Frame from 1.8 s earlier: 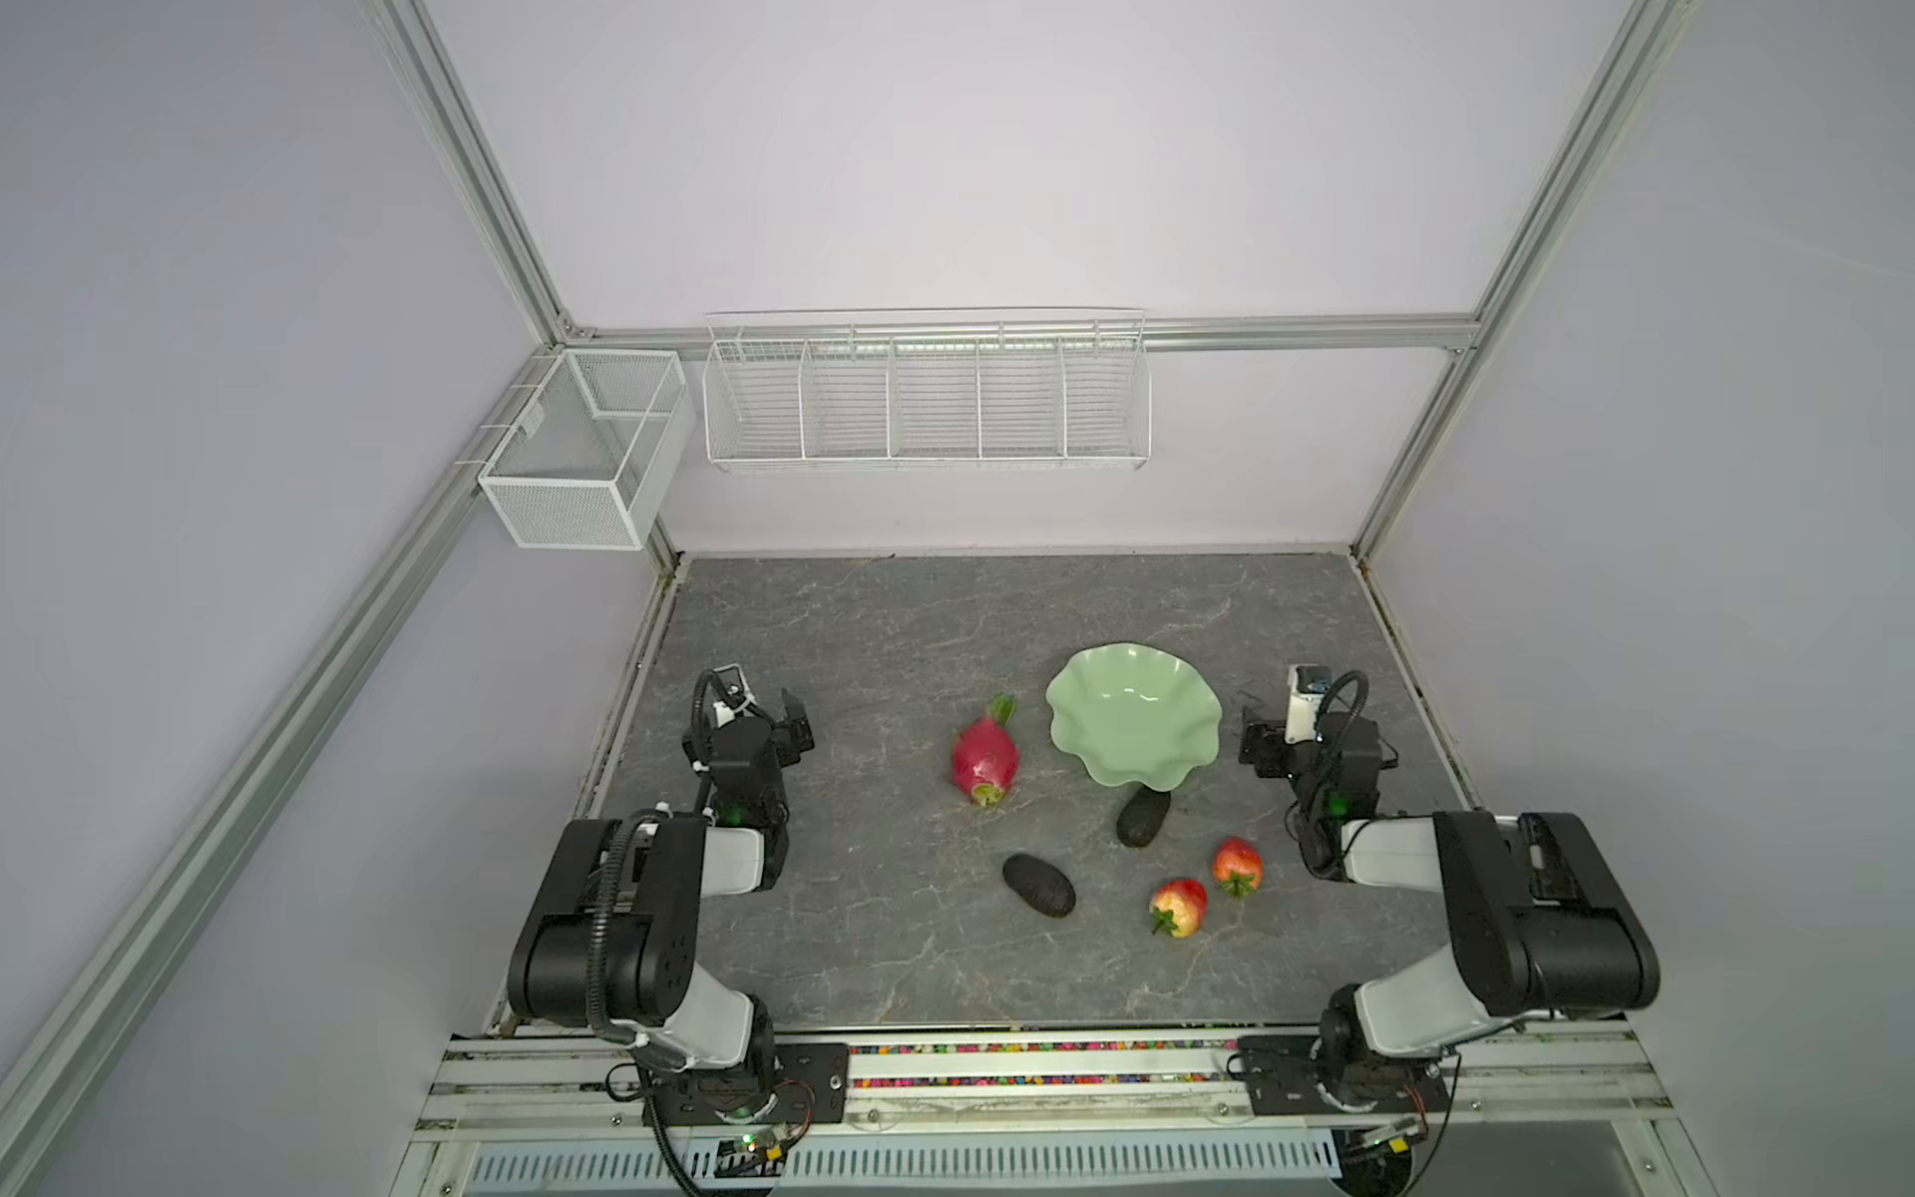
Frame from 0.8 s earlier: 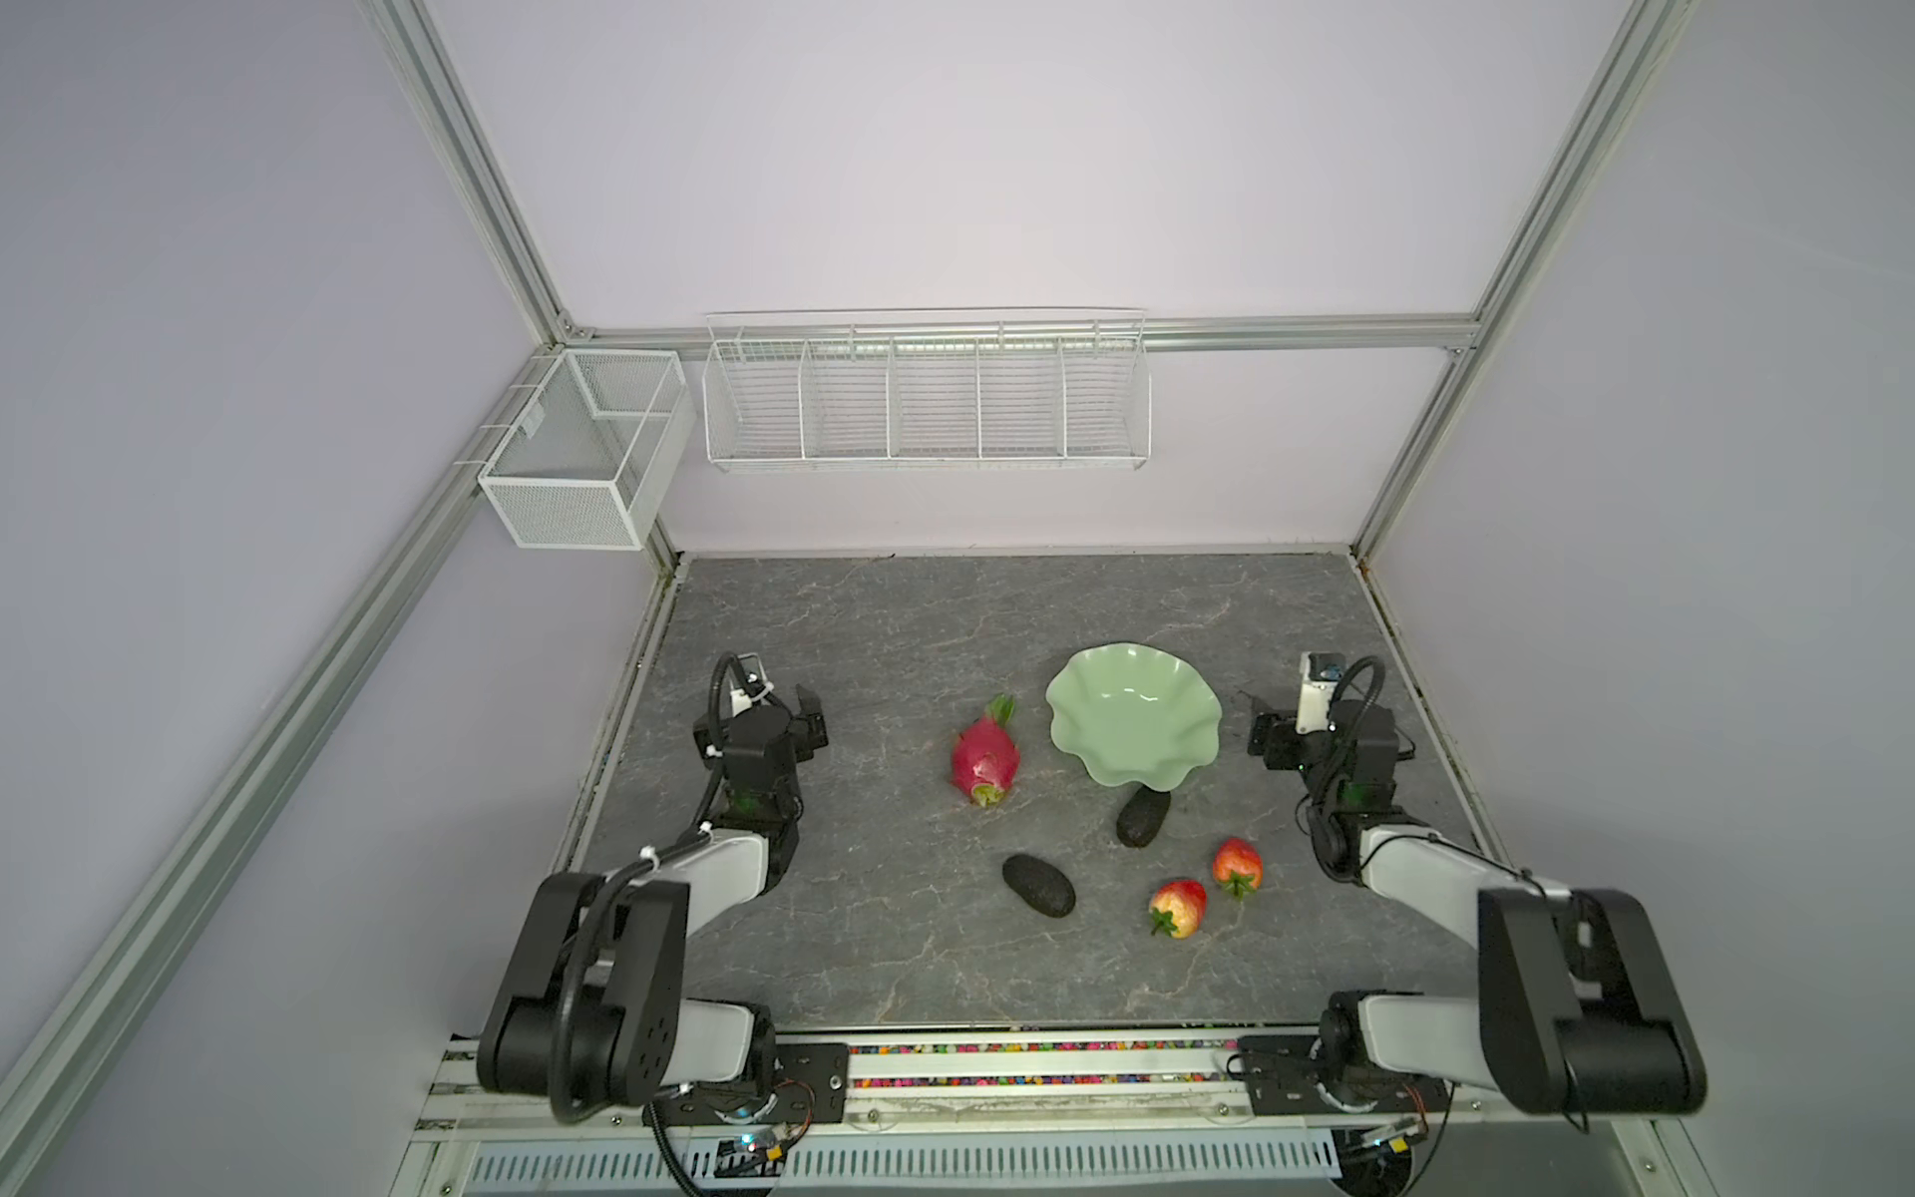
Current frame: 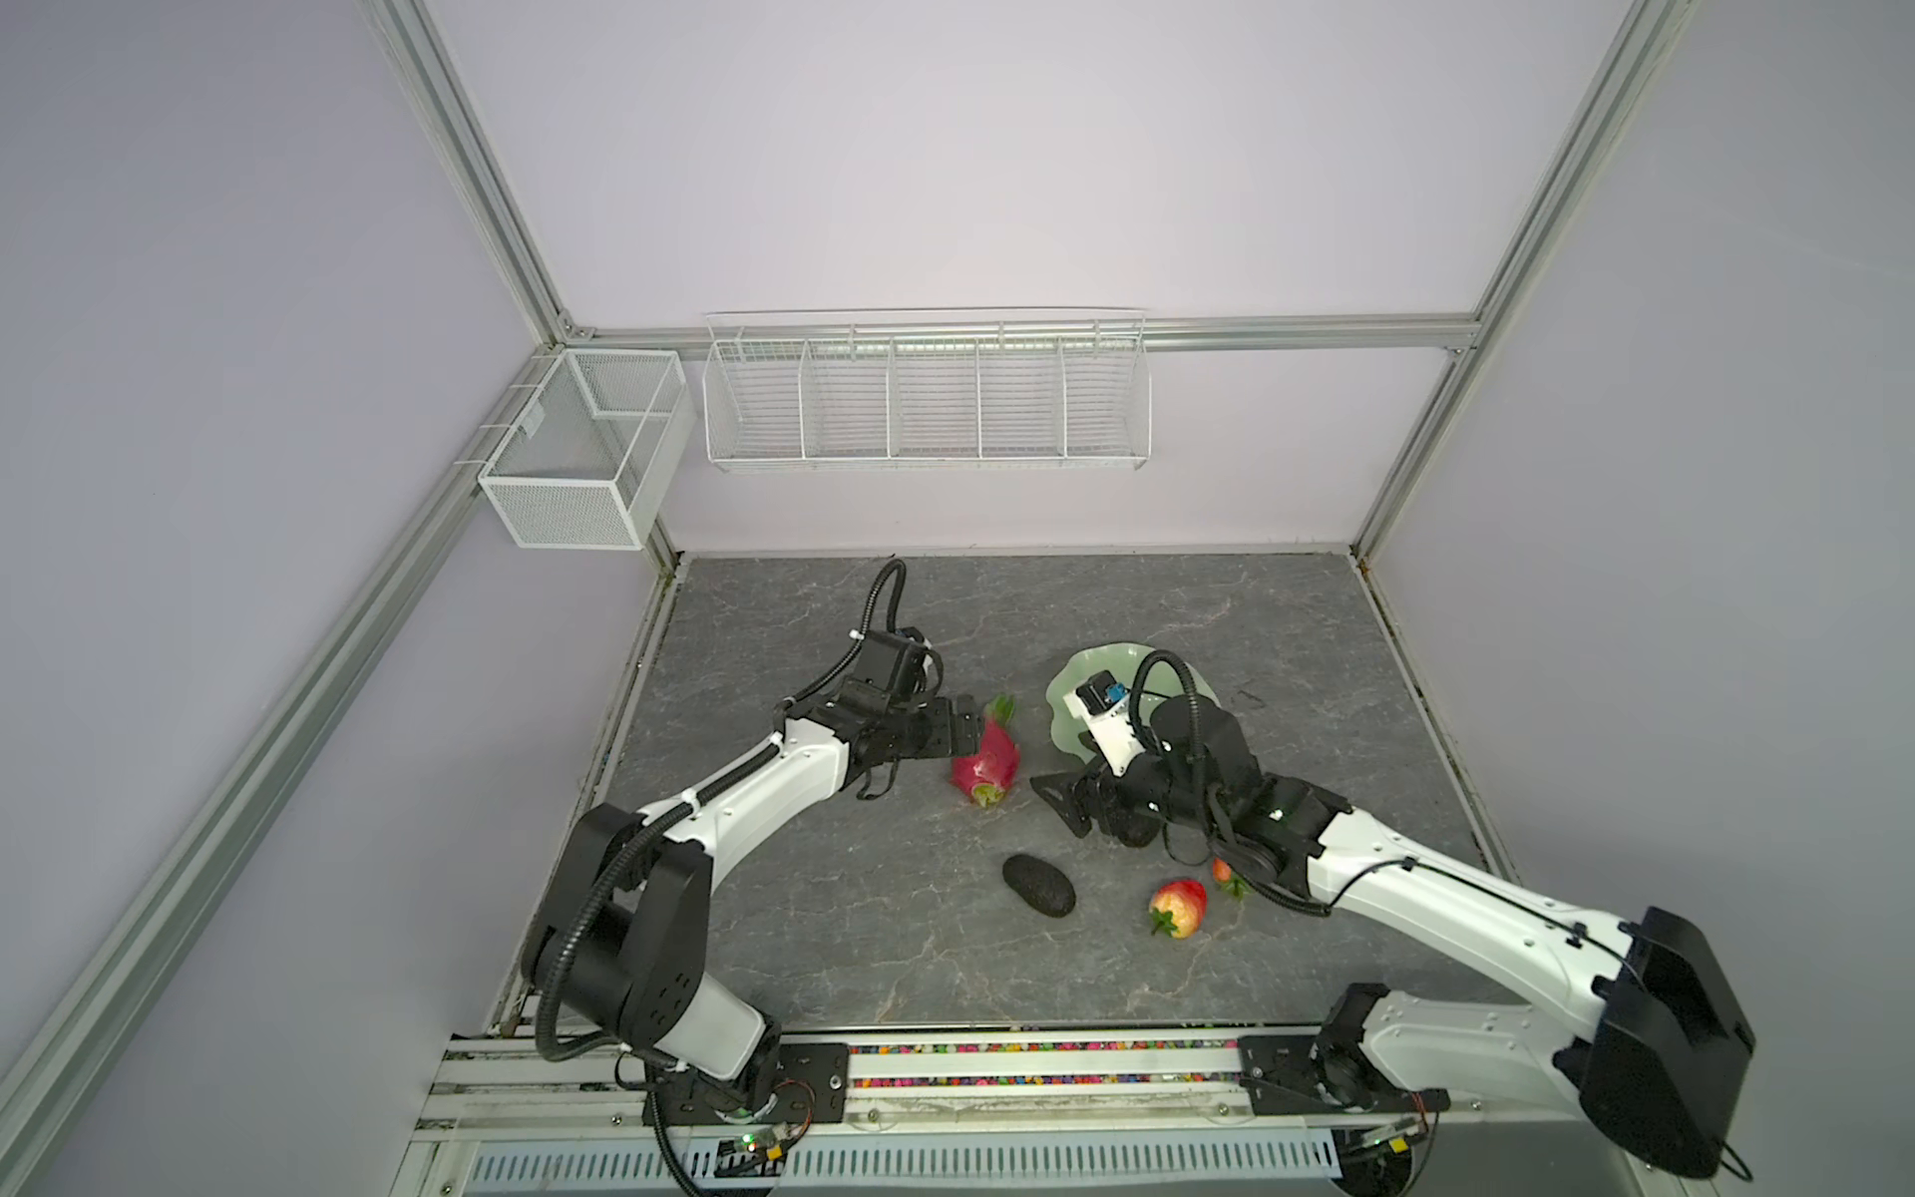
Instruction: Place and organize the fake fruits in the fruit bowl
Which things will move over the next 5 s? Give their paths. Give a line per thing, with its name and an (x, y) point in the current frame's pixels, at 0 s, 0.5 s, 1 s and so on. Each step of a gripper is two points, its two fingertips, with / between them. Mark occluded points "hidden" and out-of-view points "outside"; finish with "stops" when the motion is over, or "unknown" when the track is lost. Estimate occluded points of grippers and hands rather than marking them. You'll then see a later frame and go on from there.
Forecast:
pink dragon fruit: (985, 757) (987, 757) (987, 740) (1073, 689) (1113, 687) (1125, 706) stops
left gripper: (981, 745)/(976, 706) (1003, 750)/(992, 718) (1004, 734)/(994, 704) (1088, 690)/(1083, 658) (1128, 690)/(1127, 659) (1140, 709)/(1143, 679) (1142, 717)/(1148, 684) (1153, 713)/(1157, 674) (1078, 775)/(1090, 735) (961, 878)/(993, 817) (943, 876)/(979, 805)
right gripper: (1032, 784)/(1086, 763) (1035, 791)/(1086, 770) (1094, 771)/(1143, 755) (1162, 761)/(1201, 750) (1179, 765)/(1214, 755) (1179, 772)/(1212, 760) (1174, 774)/(1207, 762) (1173, 775)/(1206, 763) (1102, 833)/(1142, 808) (1023, 902)/(1065, 862) (1022, 892)/(1056, 860)

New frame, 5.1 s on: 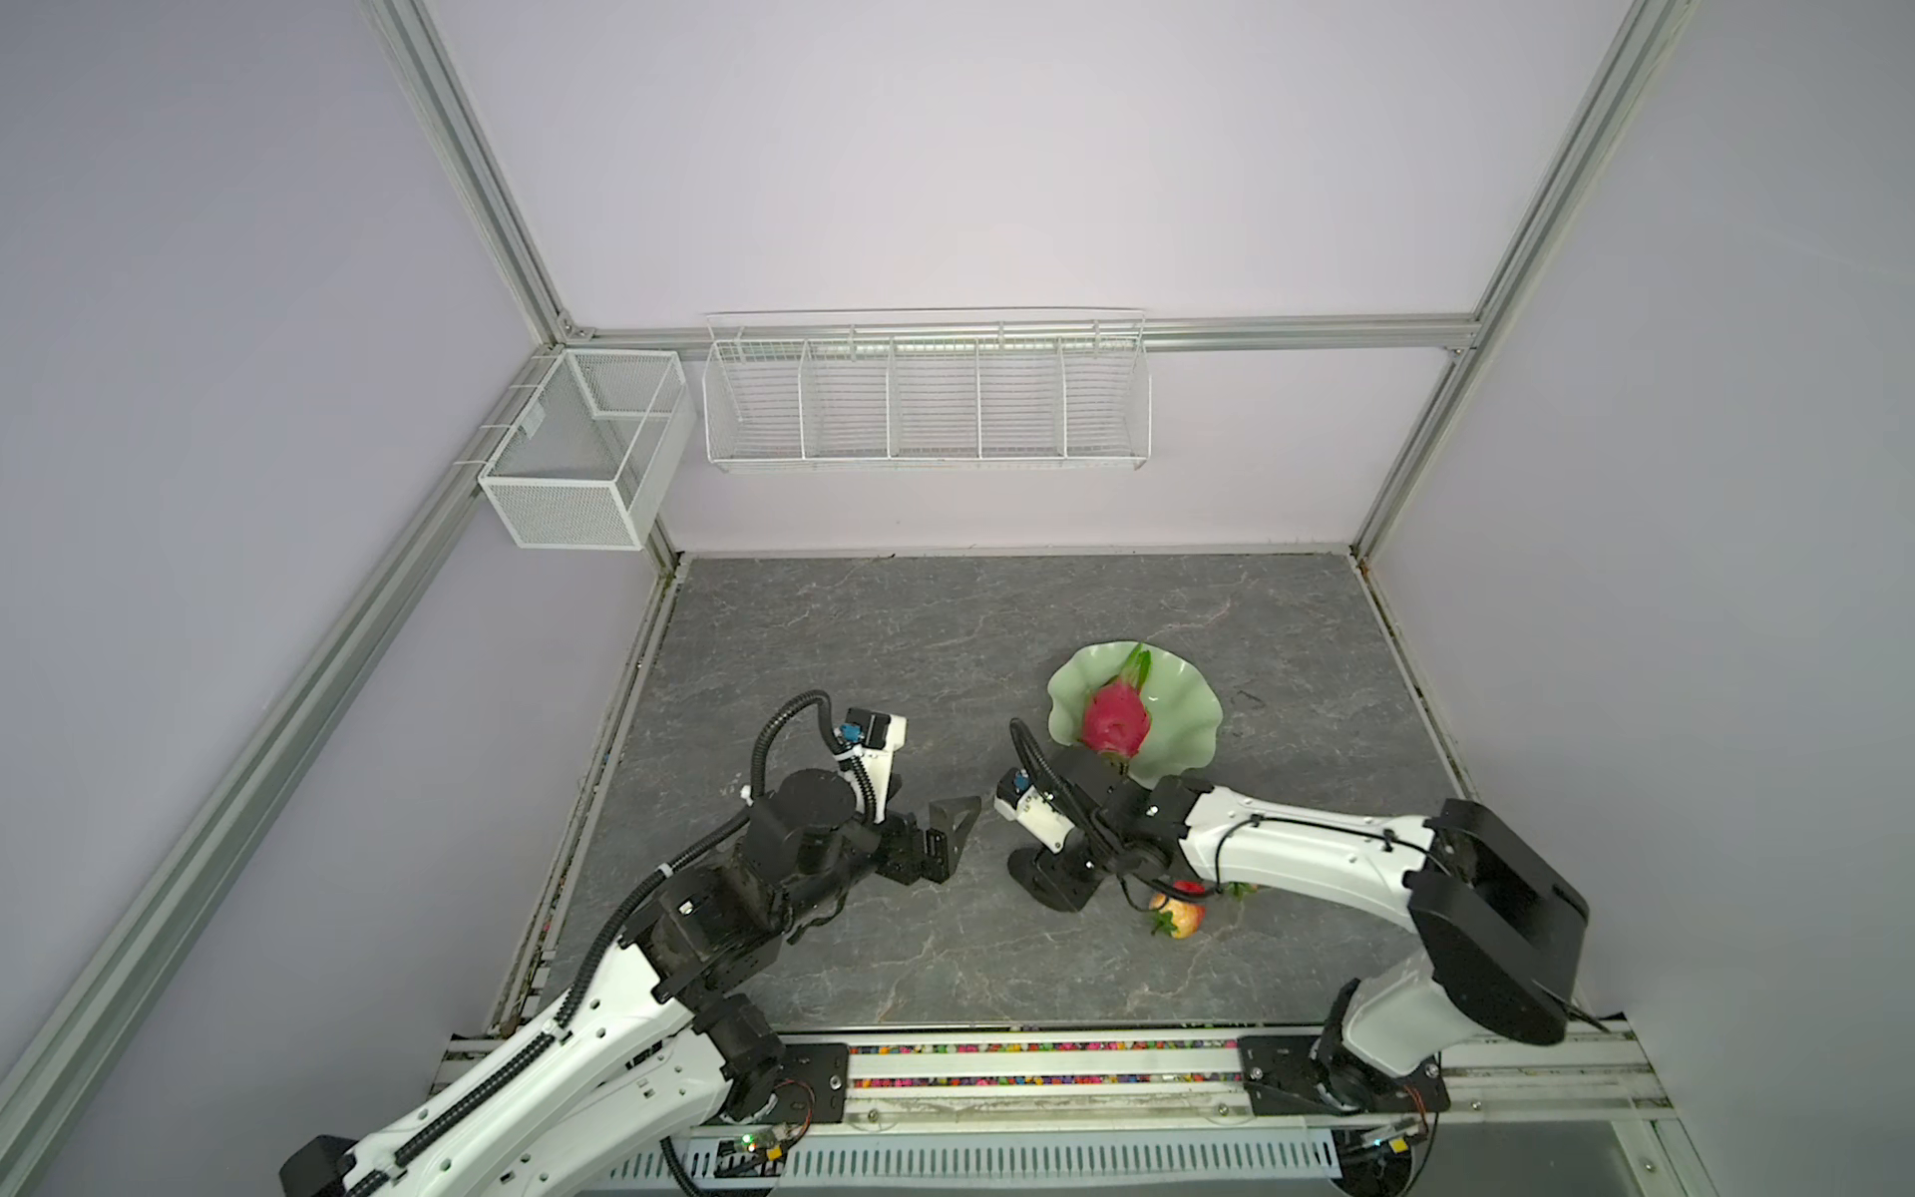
dark avocado: (1044, 880) (1176, 688) (1173, 694) (1165, 706) stops
dark avocado: hidden (1143, 814) (1143, 814) (1143, 814) (1143, 814) (1143, 814) (1143, 814) (1149, 820) (1168, 817) (1197, 754) (1161, 736)
left gripper: (943, 874)/(978, 802) (1044, 802)/(1074, 751) (1083, 751)/(1110, 700) (1085, 751)/(1112, 702) (1062, 792)/(1098, 749) (1041, 825)/(1083, 780) (1034, 834)/(1078, 786) (1032, 835)/(1077, 787) (1031, 833)/(1076, 785) (1047, 808)/(1083, 763) (1047, 790)/(1077, 748)
right gripper: (1023, 889)/(1056, 859) (1167, 706)/(1170, 667) (1164, 709)/(1170, 673) (1158, 703)/(1164, 667) (1151, 733)/(1157, 695) (1127, 822)/(1136, 778) (1120, 838)/(1131, 796) (1129, 844)/(1139, 802) (1148, 837)/(1157, 797) (1173, 772)/(1182, 736) (1140, 751)/(1149, 718)

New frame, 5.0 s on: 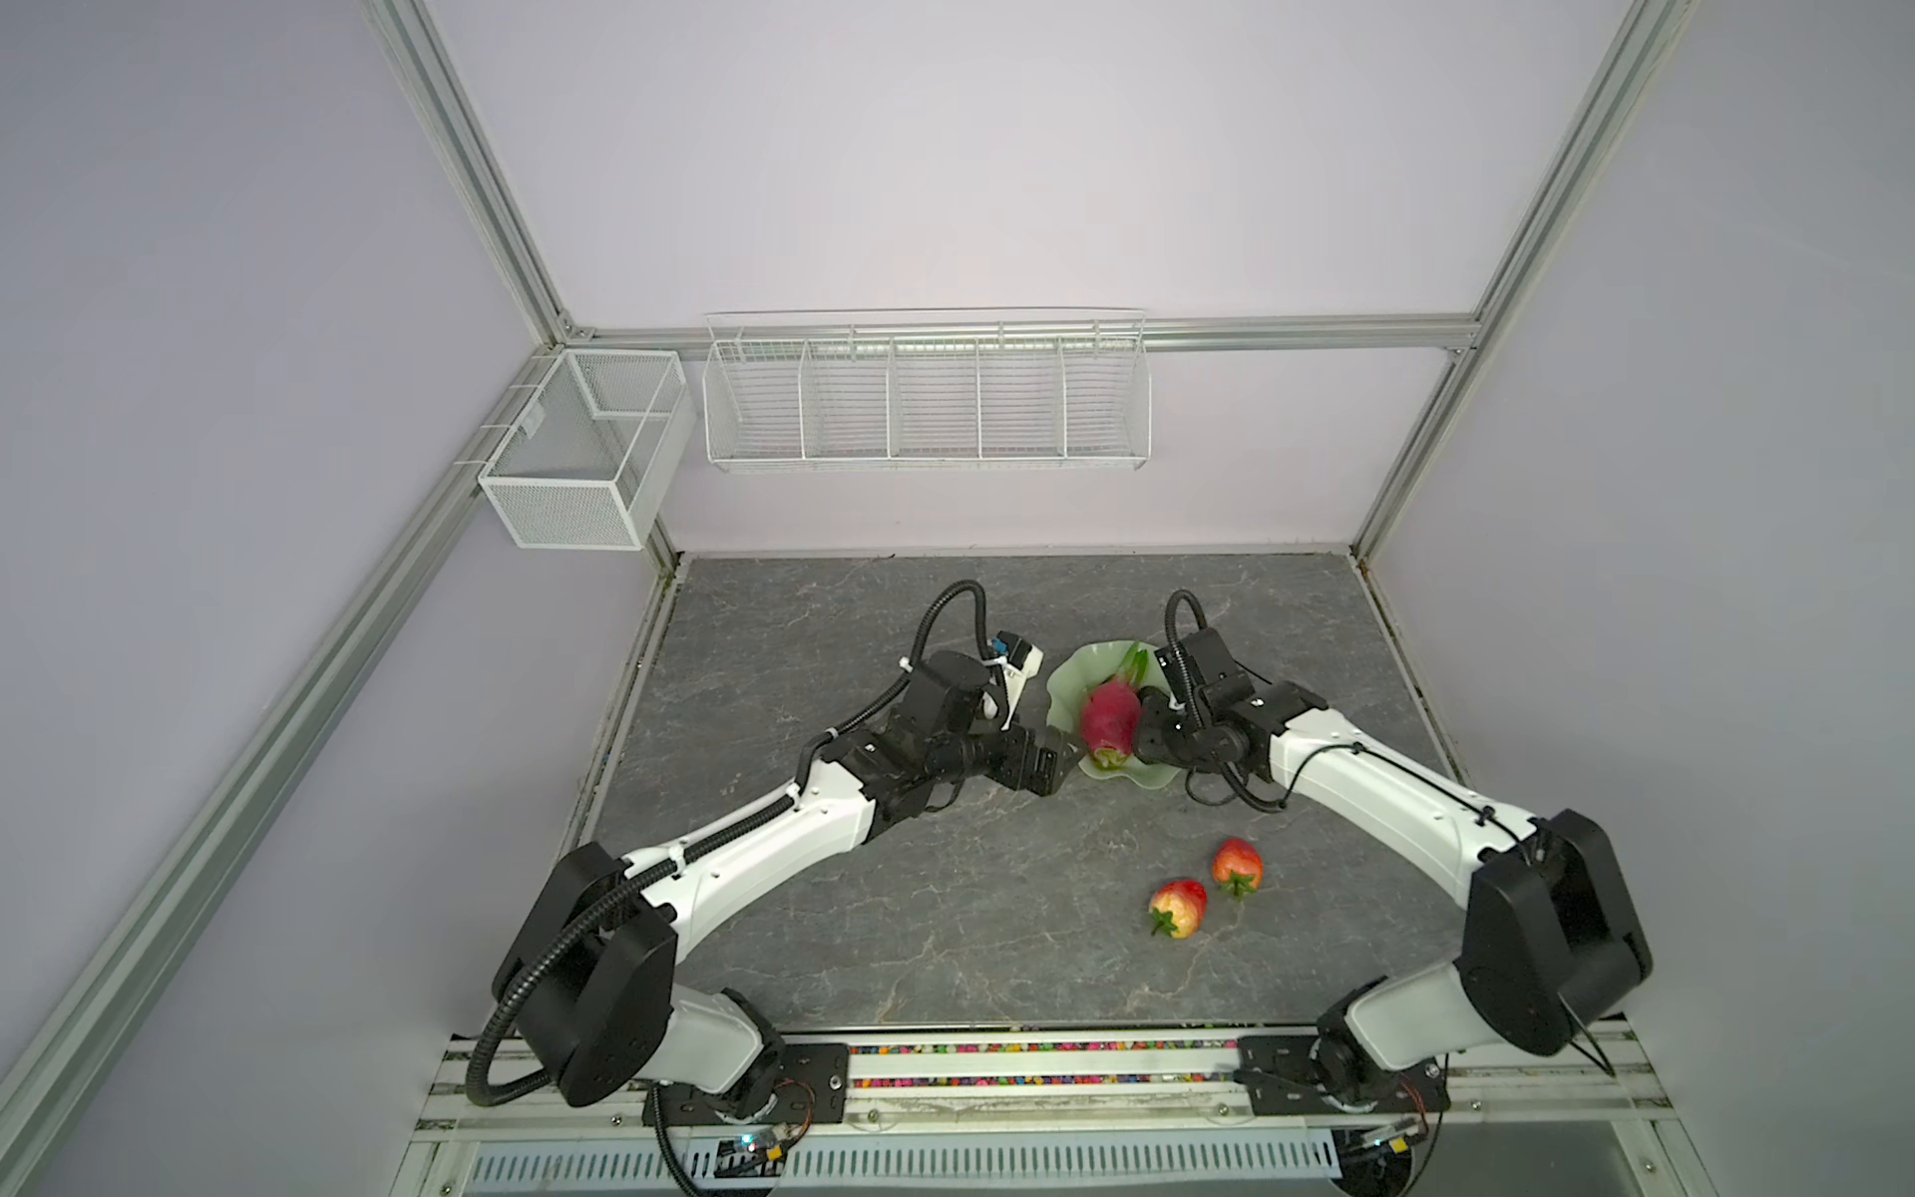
red-yellow strawberry: (1176, 907) (1176, 907) (1176, 907) (1176, 907) (1171, 907) (1170, 866) (1172, 725) (1154, 676) stops
left gripper: (1047, 790)/(1077, 748) (1042, 802)/(1076, 760) (1027, 837)/(1073, 797) (1005, 876)/(1065, 835) (1002, 880)/(1062, 838) (1005, 870)/(1062, 828) (1022, 794)/(1060, 747) (1030, 766)/(1059, 718) (1032, 762)/(1061, 714) (1036, 793)/(1078, 751) (1038, 815)/(1091, 773)
right gripper: (1140, 751)/(1149, 718) (1138, 776)/(1149, 730) (1141, 834)/(1149, 785) (1152, 911)/(1156, 853) (1140, 914)/(1148, 869) (1142, 875)/(1151, 835) (1153, 733)/(1162, 697) (1136, 681)/(1147, 649) (1128, 667)/(1140, 634) (1181, 738)/(1193, 696) (1204, 828)/(1216, 785)

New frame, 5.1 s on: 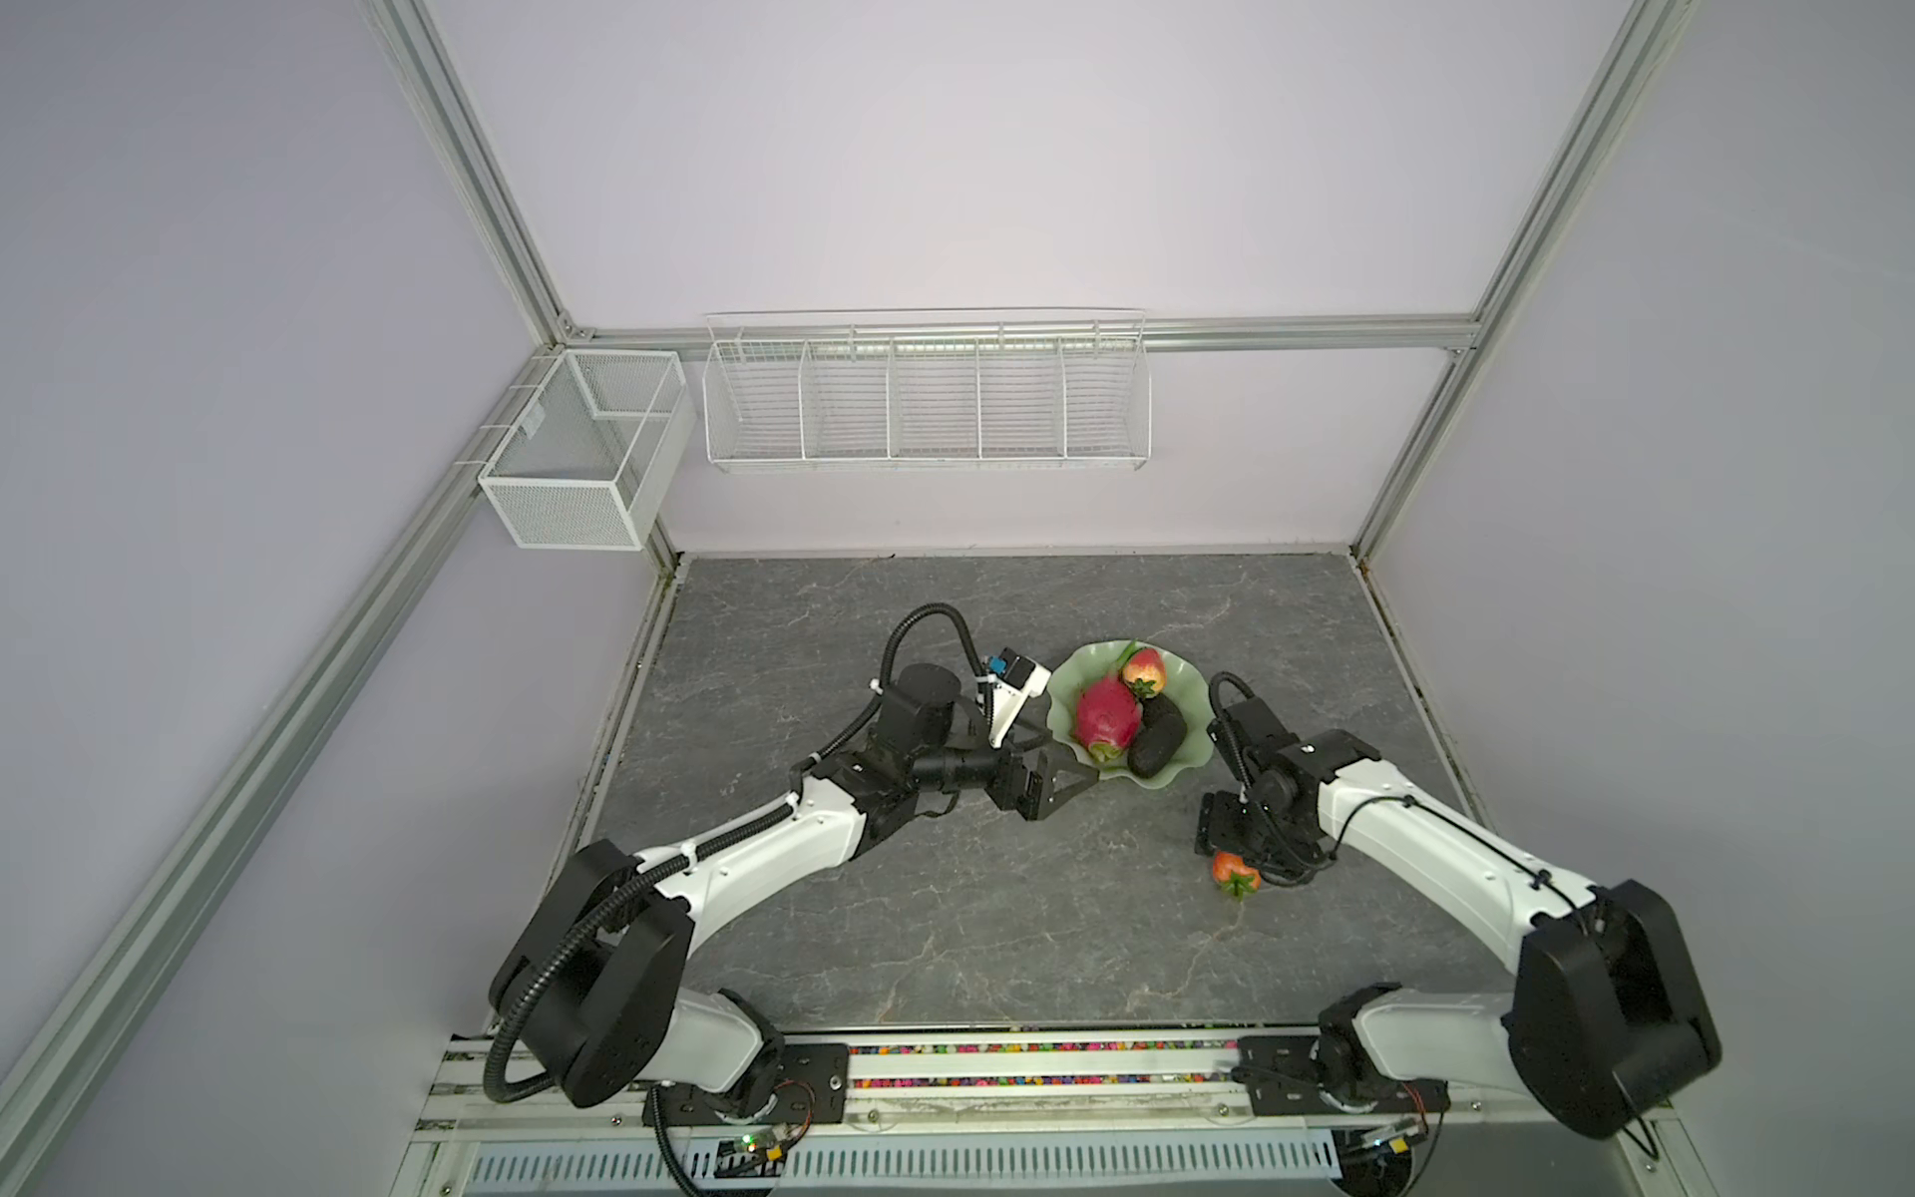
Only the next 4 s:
red strawberry: (1236, 868) (1230, 868) (1224, 850) (1194, 697) stops
left gripper: (1038, 817)/(1092, 775) (1047, 841)/(1110, 805) (1047, 850)/(1110, 811) (1050, 835)/(1101, 790) (1038, 832)/(1089, 784) (1038, 832)/(1089, 784) (1038, 832)/(1089, 784) (859, 695)/(791, 697) (796, 701)/(718, 712)
right gripper: (1203, 847)/(1215, 805) (1200, 853)/(1221, 826) (1203, 838)/(1221, 808) (1182, 688)/(1197, 658) (1170, 673)/(1188, 646) (1164, 673)/(1179, 637) (1191, 649)/(1206, 607) (1281, 744)/(1311, 708) (1262, 730)/(1319, 719)

